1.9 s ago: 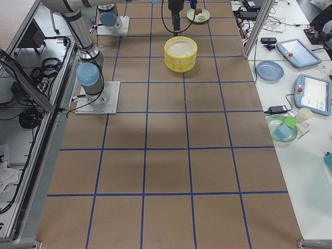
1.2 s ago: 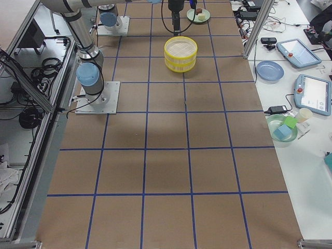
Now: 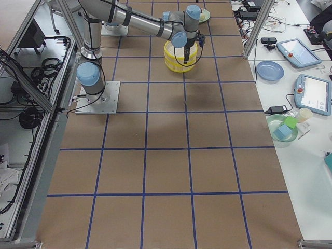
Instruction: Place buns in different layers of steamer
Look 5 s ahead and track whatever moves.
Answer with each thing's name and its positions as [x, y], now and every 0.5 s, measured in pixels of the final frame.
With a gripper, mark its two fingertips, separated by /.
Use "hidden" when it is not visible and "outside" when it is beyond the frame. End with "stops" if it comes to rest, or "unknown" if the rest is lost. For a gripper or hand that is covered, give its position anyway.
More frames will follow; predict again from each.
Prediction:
yellow steamer layer with liner: [181, 50] [181, 47] [182, 44] [181, 37] [178, 34] [177, 38] [178, 40] [179, 44] [179, 48] [179, 52] [182, 49]
white bun: [201, 17] [201, 17] [201, 17] hidden hidden [205, 11] hidden hidden hidden hidden hidden
robot's left gripper: outside/[196, 2] [199, 5]/[200, 11] [201, 12]/[202, 17] [201, 15]/[202, 19] [203, 14]/[203, 15] [204, 15]/[204, 16] [198, 28]/[198, 28] [186, 43]/[187, 43] [181, 50]/[181, 51] [181, 46]/[183, 50] [185, 43]/[187, 47]
robot's right gripper: [185, 54]/[185, 63] [185, 60]/[185, 64] [185, 59]/[185, 59] [180, 44]/[180, 45] [180, 49]/[180, 50] [179, 49]/[179, 51] [179, 52]/[179, 53] [181, 59]/[181, 61] [181, 66]/[181, 67] [180, 66]/[180, 68] [181, 64]/[181, 65]

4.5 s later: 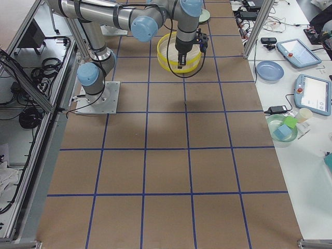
yellow steamer layer with liner: [179, 52] [182, 49] [185, 45] [186, 46] [186, 48] [185, 50] stops
robot's left gripper: [181, 46]/[183, 50] [185, 42]/[187, 47] [190, 37]/[192, 41] [200, 15]/[201, 20] [199, 6]/[198, 12] [200, 7]/[197, 13] [200, 8]/[196, 14] [199, 11]/[197, 14] [200, 9]/[200, 10] [201, 8]/[202, 9] [198, 13]/[198, 14]
robot's right gripper: [180, 66]/[180, 68] [182, 63]/[182, 64] [186, 56]/[186, 57] [187, 58]/[187, 59] [185, 58]/[185, 59] [184, 61]/[184, 62] [185, 61]/[185, 62] [183, 62]/[184, 63] [188, 45]/[189, 50] [182, 24]/[183, 34] [174, 25]/[174, 35]

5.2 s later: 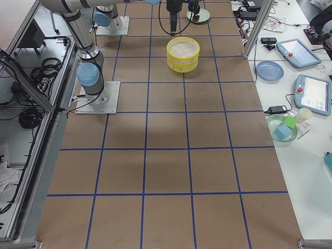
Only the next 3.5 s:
brown bun: [196, 18] [186, 34] [183, 39] [182, 43] stops
robot's left gripper: [194, 21]/[195, 22] [185, 36]/[186, 37] [182, 41]/[183, 42] [182, 37]/[185, 41] [189, 22]/[191, 27] [189, 1]/[190, 6] outside outside
robot's right gripper: [173, 26]/[173, 36] [178, 25]/[179, 36] [179, 27]/[180, 37] [178, 28]/[179, 38] [178, 28]/[179, 38] [178, 29]/[179, 39] [178, 29]/[179, 39] [177, 27]/[178, 37]

